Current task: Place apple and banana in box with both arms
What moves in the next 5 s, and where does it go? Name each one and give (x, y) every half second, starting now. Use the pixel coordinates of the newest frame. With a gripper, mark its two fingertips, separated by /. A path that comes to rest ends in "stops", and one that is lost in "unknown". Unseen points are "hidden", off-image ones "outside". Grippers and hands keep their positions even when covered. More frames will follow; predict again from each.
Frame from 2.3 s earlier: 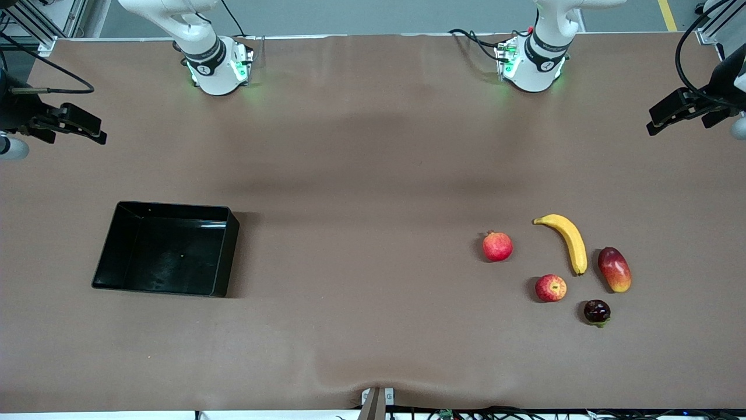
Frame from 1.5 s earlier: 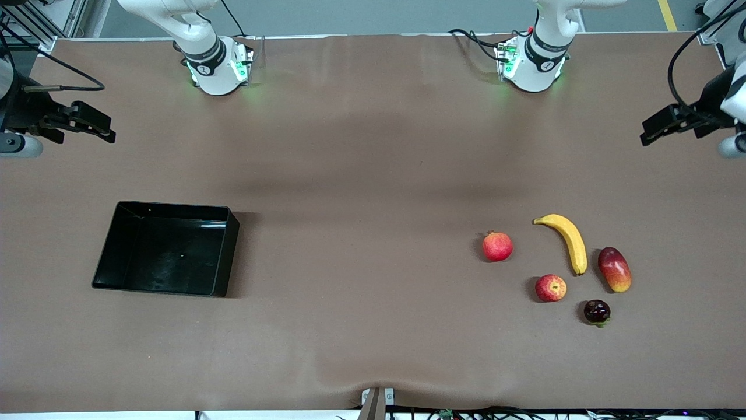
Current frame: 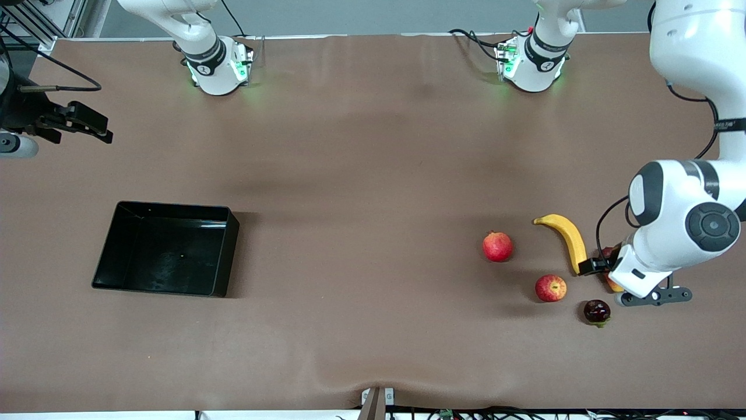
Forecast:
black box: (167, 249) (167, 249) (167, 249) (167, 249) (167, 249) (167, 249) (167, 249) (167, 249) (167, 249) (168, 250) (184, 247)
red apple: (550, 288) (550, 288) (550, 288) (550, 288) (550, 288) (550, 288) (550, 288) (559, 285) (589, 271) (607, 251) (595, 238)
robot's left gripper: (586, 272)/(624, 268) (588, 286)/(623, 280) (577, 294)/(609, 287) (558, 303)/(589, 297) (549, 302)/(579, 296) (541, 300)/(572, 295) (542, 297)/(563, 293) (547, 297)/(569, 293) (582, 283)/(608, 278) (600, 264)/(627, 258) (592, 252)/(619, 246)
robot's right gripper: (62, 139)/(110, 139) (62, 139)/(109, 139) (62, 139)/(110, 138) (62, 139)/(110, 138) (61, 138)/(108, 138) (75, 171)/(118, 172) (60, 237)/(97, 241) (87, 245)/(118, 248) (109, 241)/(130, 243) (120, 243)/(121, 243) (128, 241)/(129, 241)

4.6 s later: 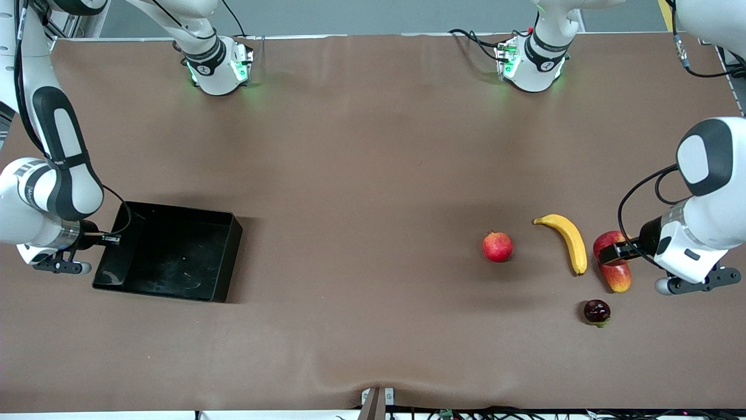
black box: (168, 252) (190, 245) (259, 244) (336, 225) (382, 202) (405, 201) (411, 205) stops
red apple: (610, 247) (590, 234) (596, 215) (597, 198) (541, 195) (491, 201) (449, 203) (440, 208) stops
robot's left gripper: (602, 260)/(629, 255) (583, 248)/(610, 241) (586, 228)/(613, 220) (587, 212)/(614, 203) (532, 208)/(558, 199) (479, 216)/(503, 204) (442, 216)/(463, 203) (430, 219)/(449, 207) (427, 221)/(446, 209) (475, 232)/(506, 212) (568, 242)/(598, 224)
robot's right gripper: (121, 242)/(122, 243) (139, 242)/(140, 242) (204, 246)/(205, 246) (282, 219)/(283, 219) (326, 189)/(327, 189) (353, 192)/(354, 192) (349, 193)/(366, 197) (322, 189)/(354, 199) (284, 195)/(318, 201) (227, 205)/(264, 205) (187, 214)/(224, 211)

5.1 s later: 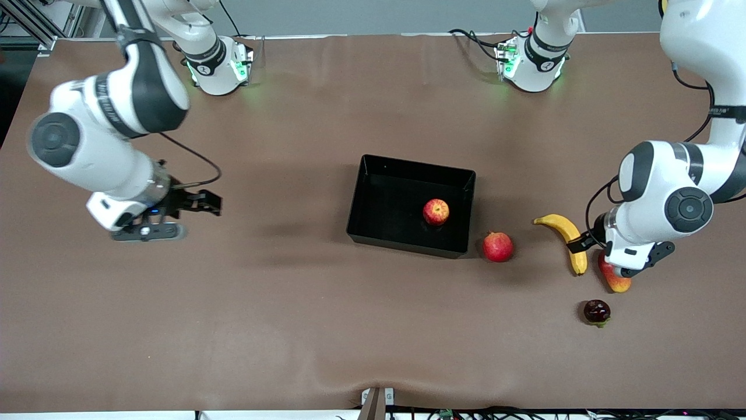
yellow banana: (569, 239) (569, 239) (566, 240) (552, 239) (485, 227) (427, 217) (405, 213) (397, 210) (390, 208) stops
robot's left gripper: (572, 244)/(600, 226) (562, 238)/(587, 223) (562, 233)/(572, 227) (548, 232)/(561, 227) (465, 219)/(479, 214) (410, 212)/(424, 208) (397, 194)/(409, 189) (387, 203)/(400, 199) (399, 231)/(430, 220) (518, 241)/(558, 226) (591, 210)/(639, 197)
robot's right gripper: (180, 215)/(218, 212) (121, 194)/(162, 194) (81, 171)/(125, 173) (38, 150)/(84, 152) (29, 144)/(76, 146) (30, 144)/(77, 146) (31, 140)/(78, 142) (27, 139)/(74, 141) (22, 139)/(70, 141) stops

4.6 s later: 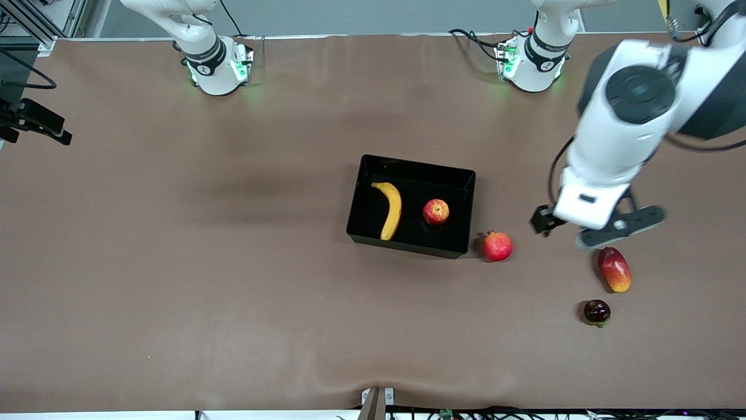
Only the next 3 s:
robot's left gripper: (544, 233)/(586, 218) (607, 197)/(656, 186) (637, 156)/(689, 150) (639, 145)/(691, 138) (642, 139)/(693, 133) (643, 137)/(695, 134) (634, 135)/(685, 133)

